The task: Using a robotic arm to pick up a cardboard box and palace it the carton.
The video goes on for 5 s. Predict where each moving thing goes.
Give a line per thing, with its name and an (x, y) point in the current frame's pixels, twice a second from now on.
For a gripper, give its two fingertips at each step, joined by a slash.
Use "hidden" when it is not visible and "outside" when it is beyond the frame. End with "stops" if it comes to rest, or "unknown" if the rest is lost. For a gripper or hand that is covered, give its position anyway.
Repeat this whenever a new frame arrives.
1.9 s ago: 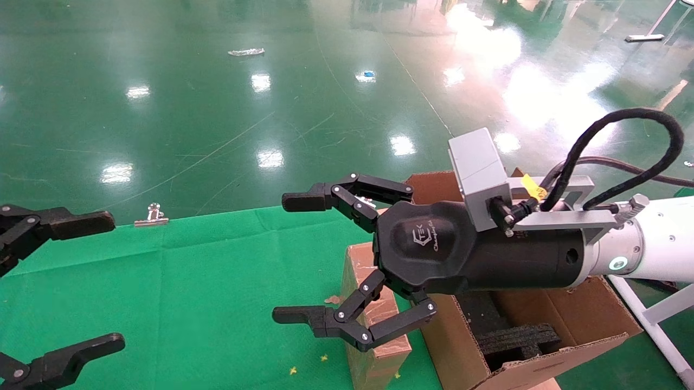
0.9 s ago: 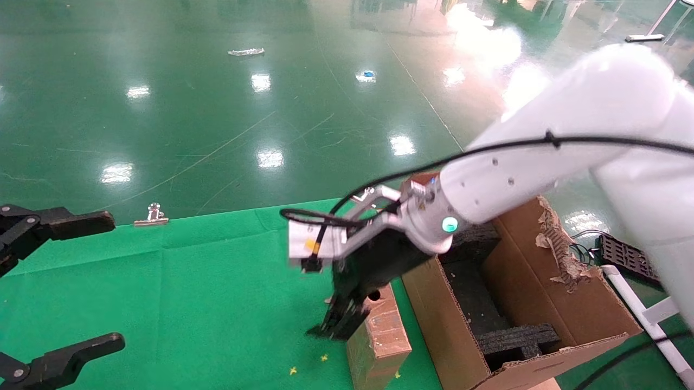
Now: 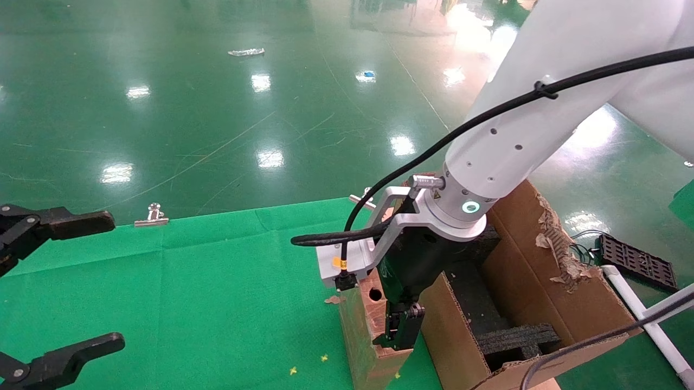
small taped cardboard box: (372, 320) (372, 320) (372, 320) (372, 320) (377, 319) (383, 316) (356, 202) (485, 109) (540, 217) (544, 250) (530, 266)
robot's left gripper: outside/(25, 274) outside/(25, 274) outside/(25, 274) outside/(25, 274) outside/(26, 275) (41, 380)/(36, 281) (57, 348)/(53, 299) (60, 328)/(59, 315) (60, 324)/(60, 318) (60, 329)/(59, 314) (55, 353)/(51, 296)
robot's right gripper: (374, 338)/(361, 285) (383, 302)/(391, 255) (361, 305)/(394, 281) (360, 311)/(394, 290) (367, 318)/(397, 296) (376, 316)/(396, 301) (371, 210)/(379, 205) (491, 129)/(499, 126) (537, 212)/(544, 210) (548, 249)/(556, 248) (534, 268)/(541, 266)

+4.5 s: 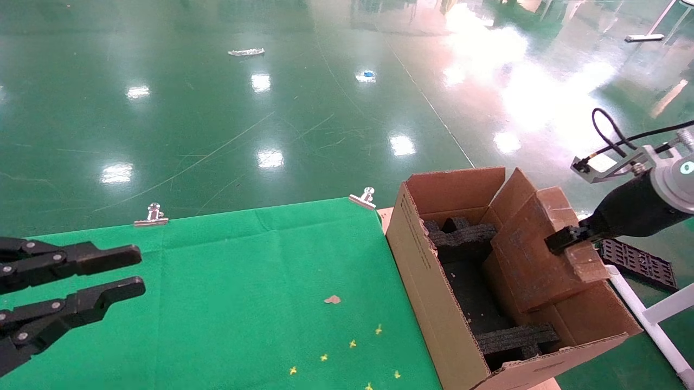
small taped cardboard box: (544, 250) (530, 266) (521, 274) (512, 281) (505, 287) (497, 292) stops
robot's left gripper: (60, 329)/(59, 314) (55, 353)/(51, 296) (39, 383)/(34, 280) outside/(25, 274) stops
robot's right gripper: (548, 249)/(556, 248) (534, 268)/(541, 266) (516, 282)/(523, 280) (516, 284)/(523, 283) (519, 282)/(533, 278) (506, 222)/(532, 214) (506, 131)/(540, 117) (432, 152)/(458, 134) (357, 190)/(377, 163) (310, 229)/(324, 186) (290, 289)/(296, 215)

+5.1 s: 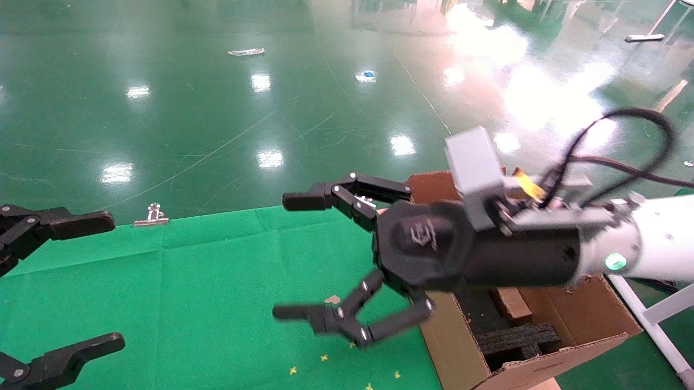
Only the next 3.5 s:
robot's right gripper: (289, 303)/(294, 222) (290, 326)/(292, 233) (290, 319)/(292, 229) stops

